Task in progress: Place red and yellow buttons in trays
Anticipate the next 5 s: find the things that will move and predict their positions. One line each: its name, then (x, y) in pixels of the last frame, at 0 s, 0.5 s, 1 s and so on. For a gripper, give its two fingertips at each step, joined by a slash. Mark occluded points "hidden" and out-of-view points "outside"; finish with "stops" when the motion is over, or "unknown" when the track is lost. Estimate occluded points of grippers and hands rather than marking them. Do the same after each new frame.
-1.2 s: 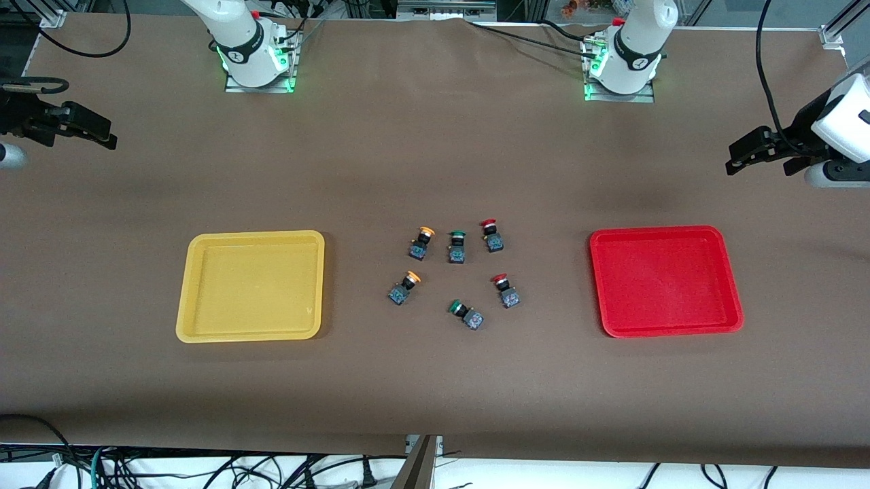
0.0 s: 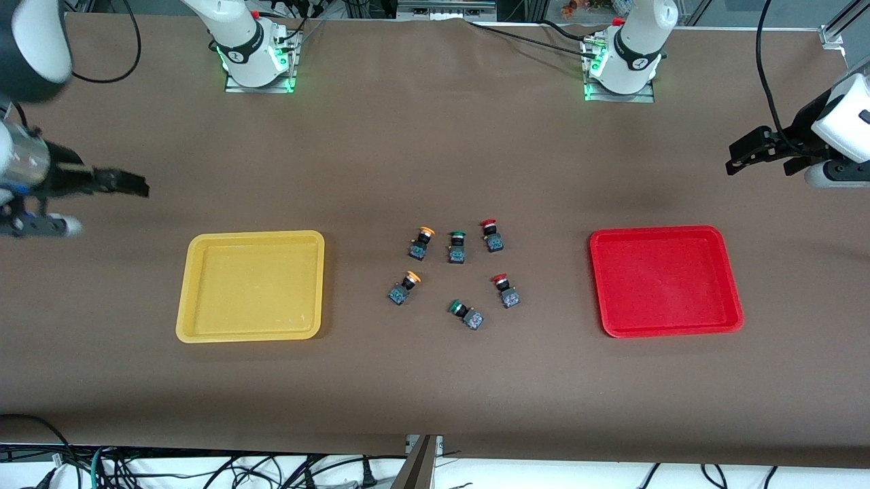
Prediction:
yellow push button: (404, 287) (404, 287) (404, 287) (404, 287) (403, 287) (388, 289) (305, 288) (237, 280) (226, 278) (234, 278) (234, 278)
red push button: (506, 291) (506, 291) (506, 291) (506, 291) (506, 291) (506, 291) (506, 292) (533, 295) (576, 289) (618, 280) hidden
robot's left gripper: (728, 170)/(782, 170) (728, 170)/(781, 169) (726, 169)/(779, 169) (637, 190)/(688, 195) (553, 264)/(592, 262) (500, 282)/(534, 272) (495, 295)/(517, 287) (522, 304)/(535, 297) (606, 294)/(620, 288) (611, 279)/(632, 276) (571, 271)/(608, 264)
robot's right gripper: (94, 190)/(144, 193) (184, 261)/(224, 270) (317, 279)/(347, 299) (369, 272)/(393, 296) (387, 277)/(408, 298) (385, 289)/(396, 299) (292, 294)/(308, 299) (218, 285)/(234, 286) (217, 281)/(236, 282) (248, 274)/(284, 281) (358, 251)/(390, 267)

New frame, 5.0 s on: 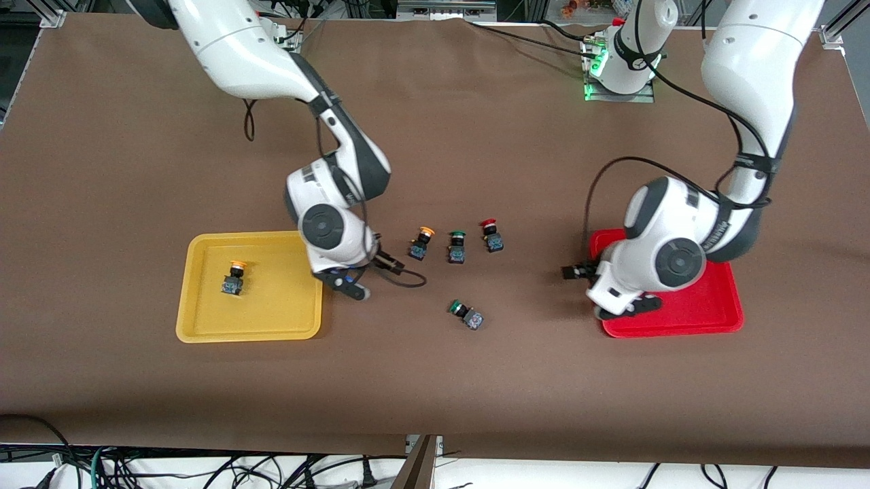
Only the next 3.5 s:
yellow push button: (421, 243) (421, 243) (421, 244) (376, 253) (285, 264) stops
red push button: (492, 235) (492, 235) (492, 235) hidden (646, 276) stops
robot's left gripper: (571, 271)/(608, 264) (485, 248)/(518, 238) (489, 230)/(504, 225) (585, 246)/(599, 243) (640, 268)/(653, 266) (634, 272)/(660, 268) (667, 266)/(713, 259) (720, 226)/(769, 219)
robot's right gripper: (358, 251)/(390, 267) (392, 241)/(422, 257) (405, 243)/(427, 255) (382, 258)/(395, 265) (267, 271)/(282, 274) (259, 275)/(282, 279) (185, 256)/(227, 259) (111, 185)/(162, 188)

